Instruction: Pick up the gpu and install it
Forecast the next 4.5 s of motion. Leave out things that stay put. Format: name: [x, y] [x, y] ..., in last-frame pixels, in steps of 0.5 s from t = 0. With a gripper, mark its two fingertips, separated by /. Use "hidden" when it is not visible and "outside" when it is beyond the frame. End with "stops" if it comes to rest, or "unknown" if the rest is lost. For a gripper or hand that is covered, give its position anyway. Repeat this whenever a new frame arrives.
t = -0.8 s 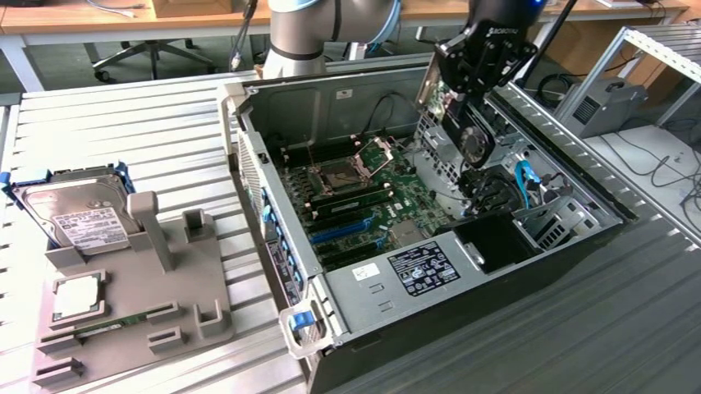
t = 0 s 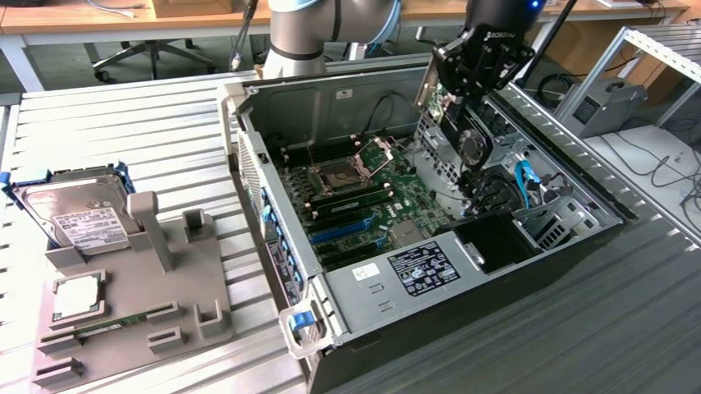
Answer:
graphics card with black fan: [456, 119] [454, 121] [453, 123] [451, 125] [451, 126] [449, 129] [448, 131] [447, 133] stops
gripper: [467, 114]/[457, 115] [465, 116]/[455, 117] [464, 118]/[454, 119] [462, 120]/[452, 122] [461, 122]/[451, 124] [460, 124]/[450, 126] [459, 127]/[449, 128] stops

